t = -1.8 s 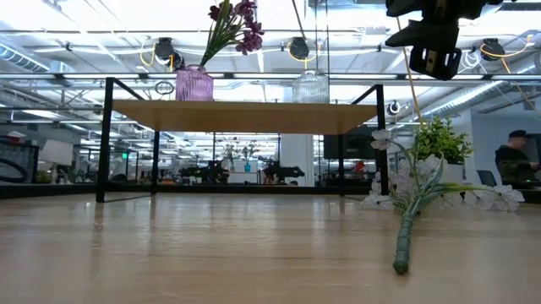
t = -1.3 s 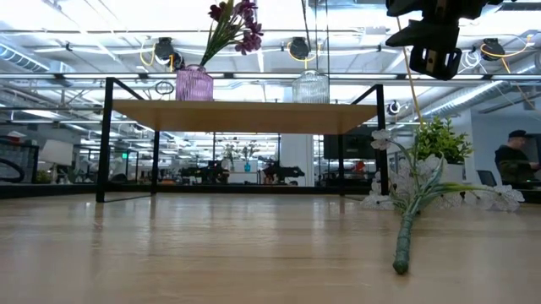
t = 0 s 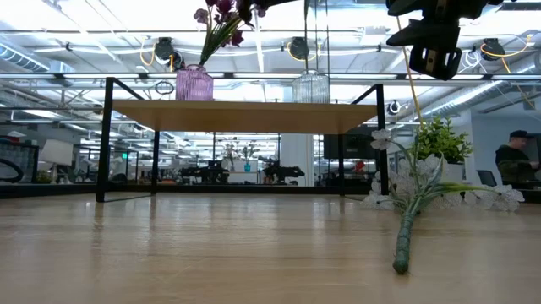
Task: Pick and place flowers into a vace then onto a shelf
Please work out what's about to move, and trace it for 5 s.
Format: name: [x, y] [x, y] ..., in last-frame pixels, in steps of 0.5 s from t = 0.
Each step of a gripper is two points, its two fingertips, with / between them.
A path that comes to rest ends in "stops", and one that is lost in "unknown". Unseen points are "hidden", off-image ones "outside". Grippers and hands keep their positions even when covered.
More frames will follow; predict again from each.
leafy green flower stem: [306, 27] [323, 32] stops

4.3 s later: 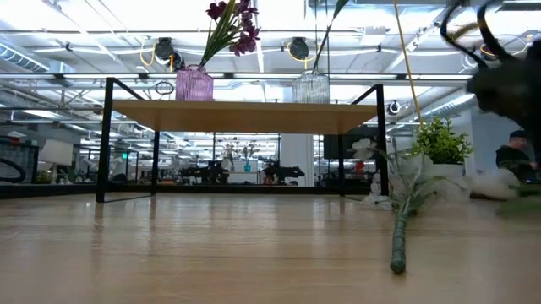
leafy green flower stem: [327, 32] [327, 32] [327, 32] [327, 32] [315, 34] [303, 35] [297, 35] stops
pale tulip: [516, 194] hidden hidden [326, 5] [314, 9] [310, 11] [324, 7] [419, 6] [398, 5] [377, 8] [370, 9]
clear ribbed glass vase: [310, 90] [310, 90] [310, 90] [310, 90] [294, 95] [281, 99] stops

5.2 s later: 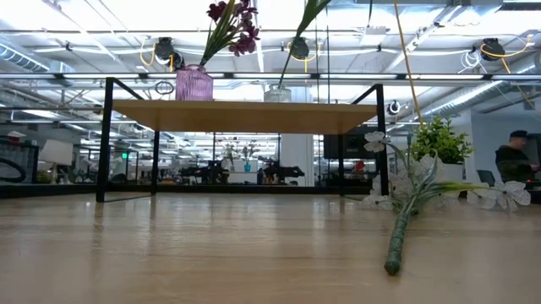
leafy green flower stem: [298, 35] [298, 35] [298, 35] [298, 35] [298, 35] [298, 35] [298, 35] [303, 34] [314, 33] [326, 31] [331, 30]
pale tulip: [370, 9] [371, 9] [367, 9] [364, 9] [365, 9] [365, 9] [362, 8] [349, 5] [335, 4] [323, 6] [313, 14]
clear ribbed glass vase: [277, 101] [277, 101] [277, 101] [277, 101] [277, 101] [277, 101] [277, 101] [281, 99] [289, 97] [298, 93] [302, 91]
left gripper: outside outside [172, 20]/[170, 21] [195, 81]/[190, 81] [232, 106]/[227, 107] [261, 104]/[256, 106] [268, 105]/[263, 107] [271, 105]/[266, 107] [278, 103]/[273, 106] [285, 102]/[279, 105] [280, 88]/[275, 91]

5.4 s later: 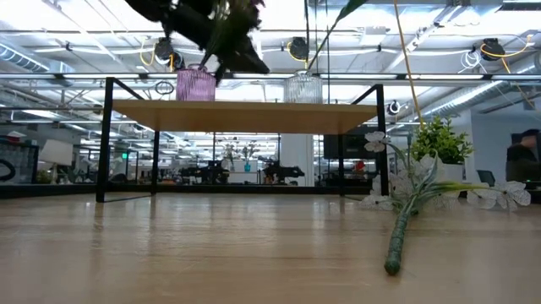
purple flower bunch: [227, 28] [211, 28] [196, 27] [180, 27] stops
pale tulip: [307, 24] [298, 27] [289, 30] [281, 33] [275, 37] stops
right gripper: outside outside outside outside outside [404, 69]/[395, 56] [457, 151]/[437, 149] [442, 209]/[422, 205] [441, 191]/[432, 189] [434, 164]/[426, 160] [418, 163]/[399, 147]

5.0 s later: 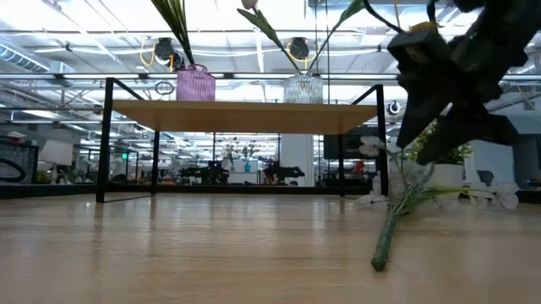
white blossom bunch: [414, 198] [418, 199] [413, 168] [399, 86] [387, 17] hidden hidden hidden hidden hidden hidden
right gripper: [418, 163]/[399, 147] [434, 188]/[409, 174] [423, 161]/[400, 152] [404, 82]/[396, 72] outside outside outside outside outside outside outside

